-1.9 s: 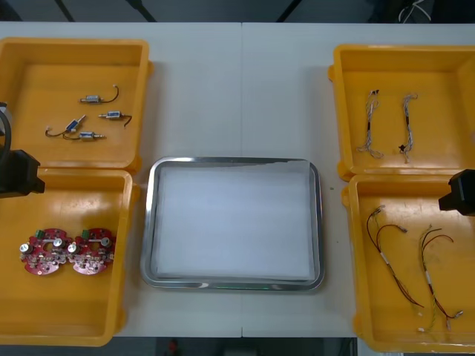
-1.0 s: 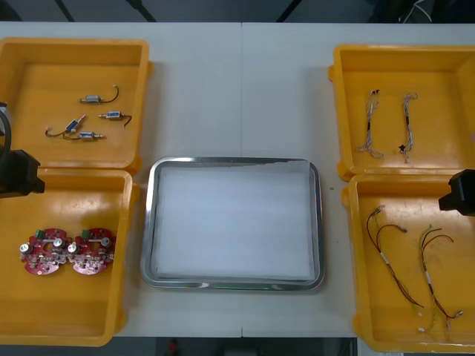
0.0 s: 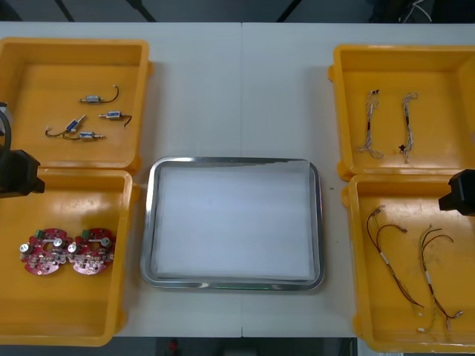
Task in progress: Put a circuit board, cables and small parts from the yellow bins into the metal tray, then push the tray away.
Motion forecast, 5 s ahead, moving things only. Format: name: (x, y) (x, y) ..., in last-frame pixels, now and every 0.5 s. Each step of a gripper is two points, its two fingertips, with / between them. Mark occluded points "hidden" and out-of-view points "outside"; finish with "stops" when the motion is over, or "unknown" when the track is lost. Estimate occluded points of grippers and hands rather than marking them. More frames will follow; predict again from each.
robot's left gripper: (42, 189)/(13, 192) (42, 189)/(13, 192) (42, 189)/(13, 192) (42, 189)/(13, 192) (44, 187)/(15, 190) (51, 203)/(23, 204) (51, 215)/(25, 213) (60, 225)/(37, 220) (60, 232)/(37, 227) (65, 239)/(43, 235) (68, 242)/(46, 237)
robot's right gripper: (440, 206)/(468, 208) (440, 206)/(468, 208) (440, 206)/(468, 208) (440, 206)/(468, 208) (443, 211)/(471, 213) (449, 228)/outside (452, 260)/outside (447, 268)/(471, 262) (434, 276)/(457, 269) (425, 287)/(447, 280) (415, 287)/(437, 280)

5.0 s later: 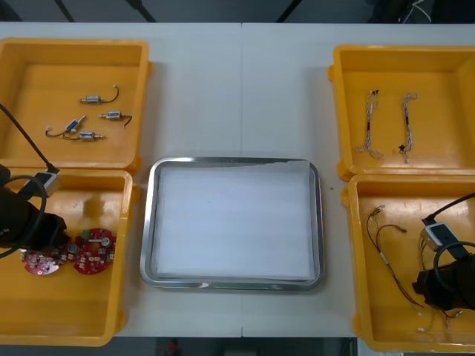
red circuit board: (46, 251) (46, 251) (46, 251) (44, 252) (37, 252) (16, 238) (2, 199) (8, 203) (39, 207) (109, 211) (151, 221)
multicoloured cable harness: (434, 279) (434, 279) (440, 271) (451, 246) (457, 214) (450, 182) (451, 179) (443, 179) (438, 179) stops
robot's left gripper: (68, 242)/(46, 237) (69, 244)/(47, 239) (71, 246)/(49, 242) (63, 245)/(57, 243) (58, 243)/(51, 242) (39, 234)/(31, 233) outside (5, 184)/outside (61, 186)/(51, 188) (129, 186)/(121, 191) (173, 209)/(166, 213)
robot's right gripper: (415, 287)/(437, 280) (426, 284)/(426, 284) (434, 276)/(435, 276) (456, 257)/(457, 257) (458, 223)/(459, 223) (453, 192)/(453, 192) (453, 191)/(454, 190) (444, 188)/(445, 188) (441, 191)/(442, 190) stops

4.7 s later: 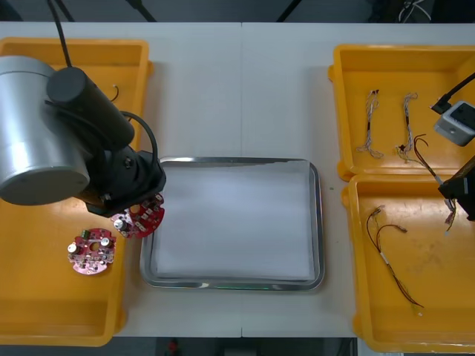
red circuit board: (137, 212) (160, 226) (176, 238) (178, 243) stops
multicoloured cable harness: (437, 179) (437, 179) (437, 179) (437, 179) (437, 179) (437, 179) (437, 179) (425, 187) (396, 205) (354, 222) (307, 238)
robot's left gripper: (149, 195)/(142, 199) (183, 214)/(176, 218) (186, 219)/(179, 224) (188, 227)/(181, 231) (188, 230)/(181, 234) (192, 227)/(178, 236) (198, 227)/(175, 240) (155, 188)/(127, 197) (97, 141)/(68, 152) (71, 121)/(42, 129) (69, 109)/(43, 109)
robot's right gripper: (441, 191)/(441, 191) (441, 191)/(441, 191) (441, 191)/(441, 191) (441, 191)/(441, 191) (441, 191)/(441, 191) (441, 191)/(441, 191) (441, 191)/(441, 191) (445, 193)/(445, 192) (409, 212)/(409, 211) (348, 223)/(348, 222) (287, 242)/(287, 241)

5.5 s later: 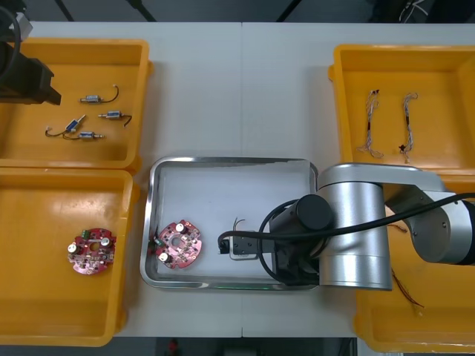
multicoloured cable harness: (275, 249) (264, 251) stops
small solenoid with wire: (70, 127) (70, 127) (70, 127) (70, 127) (70, 127) (70, 127) (70, 127) (70, 127) (63, 106) (55, 98) (74, 109)
robot's left gripper: (59, 102)/(34, 102) (54, 95)/(30, 88) (67, 98)/(44, 91) (73, 103)/(53, 91) (84, 122)/(66, 110) (86, 128)/(69, 116) (88, 134)/(71, 122) (82, 130)/(76, 126) (77, 105)/(71, 101) (71, 100)/(64, 97) (84, 110)/(75, 110)
robot's right gripper: (277, 251)/(276, 250) (268, 261)/(267, 248) (268, 267)/(266, 240) (287, 226)/(292, 201) (343, 179)/(363, 162) (388, 148)/(416, 149) (423, 134)/(452, 143) (429, 112)/(456, 117) (428, 110)/(453, 112) (405, 119)/(426, 122) (397, 126)/(418, 128)

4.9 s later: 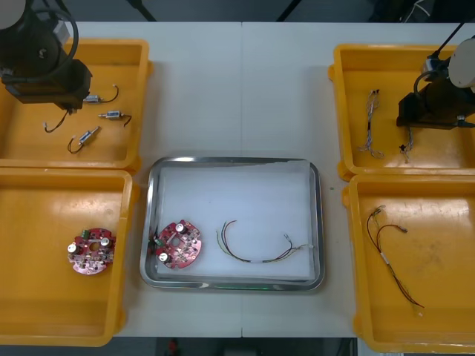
small solenoid with wire: (69, 106) (105, 131) (141, 155) (177, 180) (184, 192) (187, 197) stops
grey twisted cable: (408, 126) (413, 123) (417, 121) (422, 118) (437, 111) (436, 108) (423, 107) (369, 130) (319, 155) (290, 184) (271, 196)
robot's left gripper: (80, 108)/(72, 108) (118, 123)/(111, 128) (152, 153)/(144, 156) (182, 178)/(175, 180) (194, 194)/(186, 196) (198, 192)/(181, 197) (198, 195)/(173, 202) (152, 149)/(125, 162) (86, 107)/(60, 123) (42, 90)/(23, 110) (35, 73)/(29, 96)
robot's right gripper: (397, 125)/(419, 127) (400, 126)/(411, 126) (405, 126)/(405, 126) (416, 116)/(417, 116) (435, 110)/(435, 110) (429, 96)/(429, 96) (416, 107)/(417, 107) (386, 117)/(386, 116) (304, 156)/(304, 155) (282, 190)/(282, 190) (261, 194)/(261, 194)

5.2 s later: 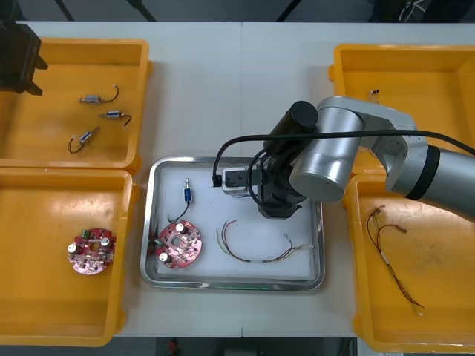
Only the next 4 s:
small solenoid with wire: (96, 98) (96, 98) (96, 98) (96, 98) (92, 103) (88, 107) (87, 104) (86, 96) (85, 88)
robot's left gripper: (48, 73)/(43, 95) (79, 81)/(75, 102) (98, 88)/(95, 108) (98, 99)/(95, 118) (98, 103)/(96, 114) (97, 107)/(95, 112) (72, 101)/(68, 106) (53, 82)/(46, 86) (87, 85)/(79, 89)
robot's right gripper: (261, 197)/(261, 194) (262, 206)/(261, 183) (284, 183)/(285, 159) (329, 147)/(339, 125) (379, 146)/(401, 135) (414, 154)/(442, 155) (443, 186)/(472, 192) (443, 200)/(472, 205) (438, 205)/(465, 205)

